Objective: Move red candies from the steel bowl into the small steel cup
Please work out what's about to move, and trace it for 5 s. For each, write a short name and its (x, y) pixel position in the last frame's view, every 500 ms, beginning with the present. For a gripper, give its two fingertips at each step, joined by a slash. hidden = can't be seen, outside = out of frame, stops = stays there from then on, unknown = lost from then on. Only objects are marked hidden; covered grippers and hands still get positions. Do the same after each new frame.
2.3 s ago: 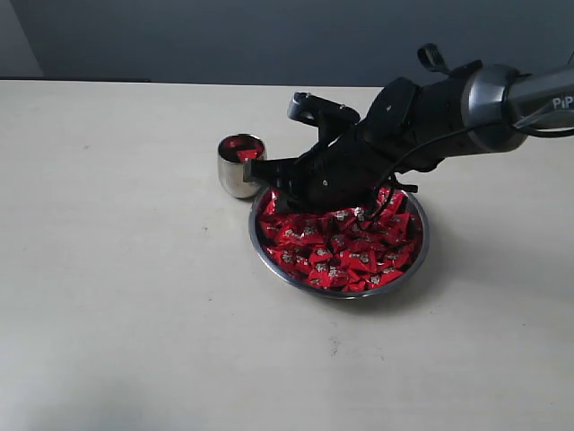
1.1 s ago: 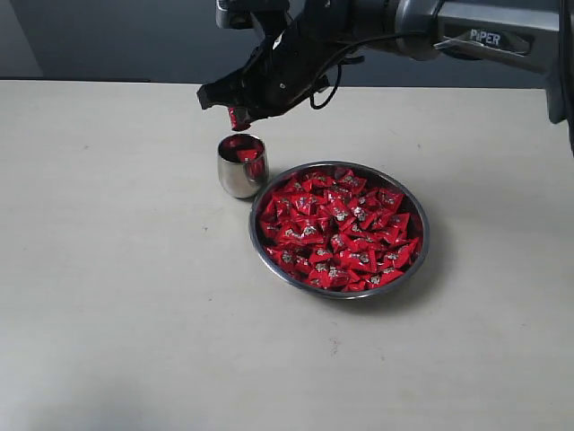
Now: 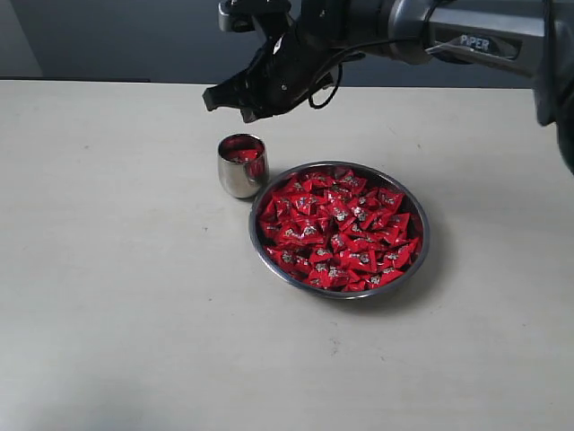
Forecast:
red wrapped candy: (381, 218) (381, 218) (381, 218) (381, 218) (381, 218) (381, 218) (379, 220) (379, 218) (375, 159) (316, 116) (240, 138)
robot's right gripper: (243, 116)/(243, 116) (365, 117)/(365, 117) (388, 196)/(388, 196) (374, 208)/(399, 206) (363, 219)/(391, 223) (362, 214)/(389, 219) (362, 218)/(388, 224) (368, 219)/(382, 221) (367, 169)/(382, 171) (297, 66)/(311, 66) (226, 134)/(239, 132)

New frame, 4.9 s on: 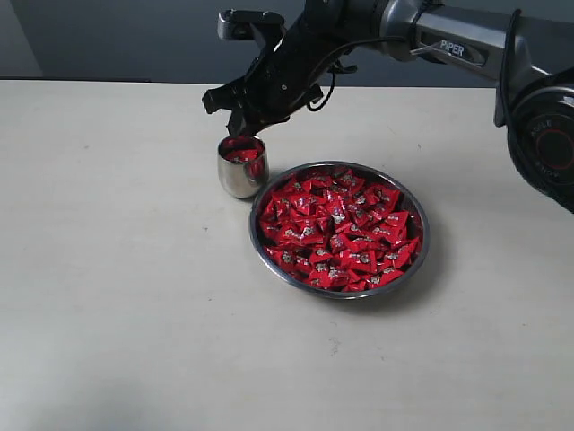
red wrapped candy: (239, 136) (241, 147) (242, 155) stops
robot's right gripper: (226, 132)/(239, 131) (227, 138)/(240, 136) (224, 137)/(244, 135) (245, 90)/(246, 90) (373, 115)/(374, 115) (348, 173)/(358, 172) (333, 183)/(353, 180) (330, 202)/(349, 201) (322, 199)/(341, 195) (323, 198)/(341, 195) (323, 208)/(341, 205)

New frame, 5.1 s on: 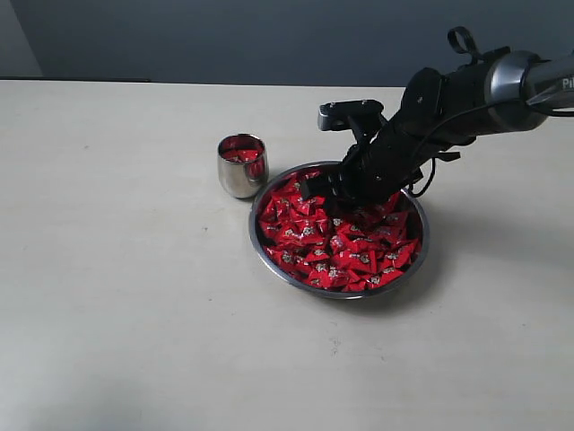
red wrapped candy: (339, 220) (339, 215) (313, 133) (257, 125) (245, 135) (243, 147) (242, 154) stops
robot's right gripper: (322, 211)/(341, 208) (331, 211)/(331, 211) (307, 120)/(308, 120) (236, 109)/(236, 109) (234, 126)/(235, 126) (232, 135)/(239, 134) (226, 137)/(245, 135) (281, 134)/(295, 131) (324, 185)/(338, 182) (350, 197)/(365, 191) (346, 203)/(360, 198)

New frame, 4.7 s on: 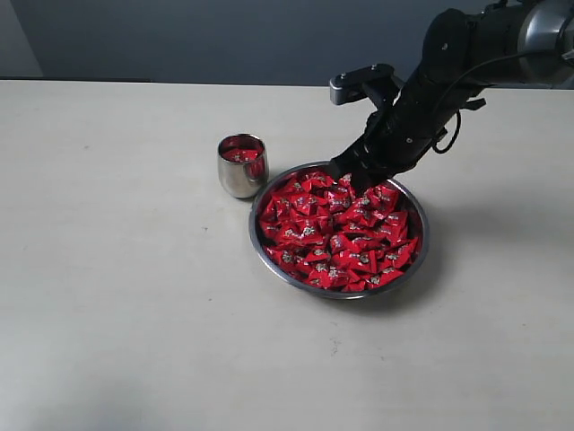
red wrapped candy: (359, 214) (359, 215) (361, 217) (361, 219) (361, 220) (361, 221) (361, 221) (361, 221) (359, 203) (344, 151) (285, 106)
robot's right gripper: (349, 190)/(363, 184) (343, 220)/(357, 215) (355, 224)/(368, 217) (349, 229)/(371, 216) (352, 227)/(375, 212) (344, 229)/(368, 215) (344, 231)/(367, 217) (352, 227)/(359, 223) (349, 208)/(356, 204) (335, 150)/(342, 147) (269, 101)/(277, 98)

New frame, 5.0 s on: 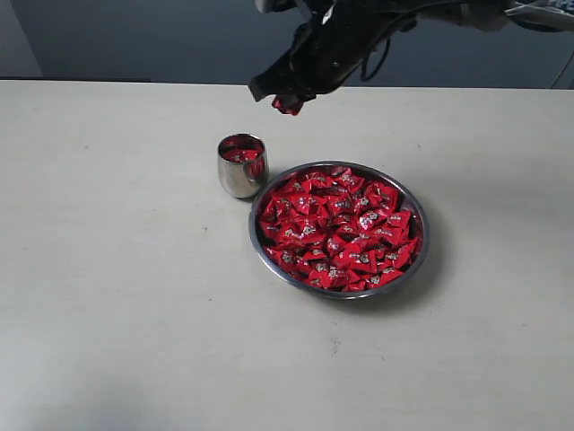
red wrapped candy: (288, 105) (248, 113) (243, 144) (243, 152) stops
robot's right gripper: (275, 103)/(283, 100) (231, 107)/(239, 104) (230, 134)/(237, 132) (222, 139)/(240, 133) (248, 117)/(248, 117) (308, 146)/(308, 146) (369, 218)/(369, 218) (366, 229)/(366, 229) (377, 222)/(380, 222) (357, 219)/(386, 222) (351, 227)/(378, 237)

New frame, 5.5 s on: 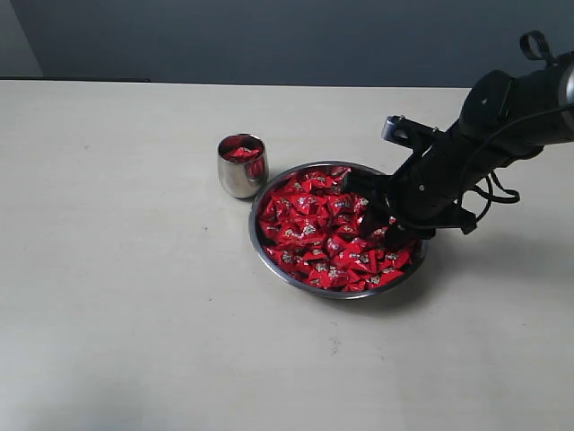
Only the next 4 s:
robot's right gripper: (356, 232)/(383, 241) (349, 233)/(377, 242) (341, 231)/(368, 240) (348, 239)/(376, 245) (337, 239)/(364, 249) (331, 233)/(357, 243) (323, 226)/(350, 235) (306, 236)/(333, 243) (319, 237)/(320, 237)

